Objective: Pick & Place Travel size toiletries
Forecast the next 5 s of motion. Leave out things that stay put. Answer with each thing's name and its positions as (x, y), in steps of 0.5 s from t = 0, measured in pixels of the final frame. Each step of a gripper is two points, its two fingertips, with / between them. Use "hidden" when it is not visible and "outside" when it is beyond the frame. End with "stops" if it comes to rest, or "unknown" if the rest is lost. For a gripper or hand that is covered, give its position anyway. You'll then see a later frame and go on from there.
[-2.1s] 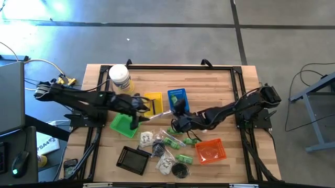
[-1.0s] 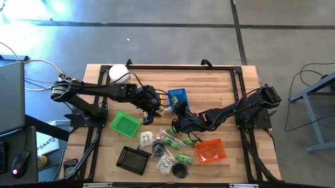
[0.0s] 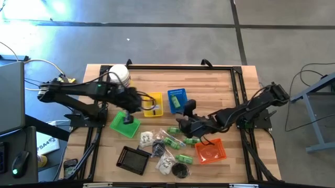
wrapped toothbrush: (146, 110) (127, 121) (120, 124) (120, 123) (120, 123) (122, 124) (124, 125) stops
robot's left gripper: (140, 110)/(140, 110) (119, 122)/(119, 123) (111, 125)/(111, 126) (114, 124)/(114, 124) (117, 122)/(117, 123) (119, 122)/(118, 122) (123, 123)/(122, 124) (123, 121)/(122, 126) (122, 118)/(121, 123) (137, 114)/(137, 114) (134, 109)/(134, 109)
robot's right gripper: (177, 118)/(176, 111) (181, 121)/(181, 121) (184, 123)/(184, 123) (184, 124)/(184, 124) (185, 124)/(185, 124) (185, 125)/(185, 125) (185, 125)/(185, 125) (185, 126)/(185, 126) (185, 123)/(185, 123) (184, 123)/(184, 123) (182, 126)/(182, 126)

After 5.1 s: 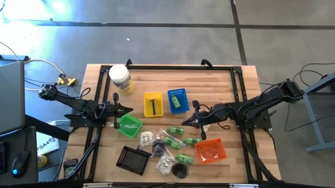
robot's right gripper: (182, 124)/(182, 124) (178, 119)/(178, 119) (176, 117)/(176, 117) (176, 114)/(176, 113) (174, 129)/(174, 128) (174, 130)/(174, 129) (198, 132)/(202, 123) (202, 131)/(207, 122) (205, 128)/(210, 120) (206, 121)/(206, 121) (194, 120)/(195, 120)

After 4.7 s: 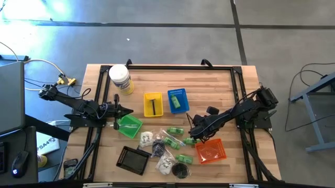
bag of white cotton balls: hidden (167, 130) (149, 149) (137, 164) (135, 160) (135, 158) stops
robot's right gripper: (205, 121)/(205, 120) (181, 126)/(181, 126) (156, 146)/(156, 146) (144, 161)/(144, 160) (142, 156)/(141, 155) (142, 157)/(141, 154) (141, 157)/(139, 151) (157, 133)/(157, 133) (186, 116)/(186, 116) (203, 111)/(203, 111) (204, 114)/(204, 114)

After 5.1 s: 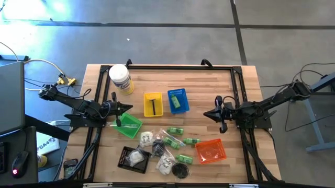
robot's left gripper: (133, 106)/(133, 106) (133, 107)/(133, 107) (133, 106)/(133, 106) (139, 110)/(139, 110) (155, 125)/(153, 131) (163, 133)/(160, 140) (163, 136)/(160, 142) (164, 136)/(161, 142) (161, 136)/(158, 142) stops

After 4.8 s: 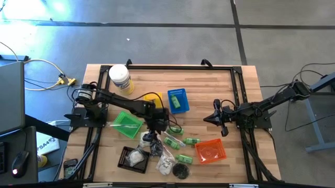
robot's left gripper: (160, 135)/(157, 141) (160, 138)/(157, 144) (160, 136)/(158, 141) (159, 141)/(159, 141) (162, 142)/(162, 143) (156, 137)/(154, 147) (156, 134)/(154, 146) (157, 137)/(156, 143) (156, 139)/(156, 140) (162, 139)/(162, 139) (166, 140)/(166, 140)

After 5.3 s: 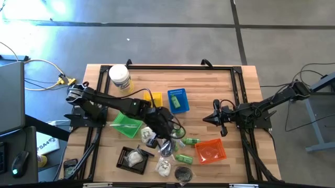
bag of black hair ties: (166, 147) (167, 152) (169, 151) (171, 149) (172, 148) (171, 149) (170, 151) (168, 152) (166, 154) (166, 152) (165, 150)
robot's left gripper: (172, 139)/(172, 139) (172, 145)/(172, 145) (174, 144)/(174, 144) (176, 143)/(176, 143) (176, 142)/(176, 142) (176, 141)/(175, 144) (169, 142)/(168, 144) (165, 143)/(161, 151) (167, 142)/(163, 152) (167, 142)/(166, 148) (167, 145)/(167, 145)
robot's right gripper: (203, 120)/(203, 120) (202, 121)/(202, 121) (196, 133)/(194, 128) (183, 145)/(178, 134) (180, 146)/(176, 138) (176, 138)/(176, 138) (175, 132)/(175, 132) (176, 135)/(176, 134) (179, 135)/(178, 130) stops

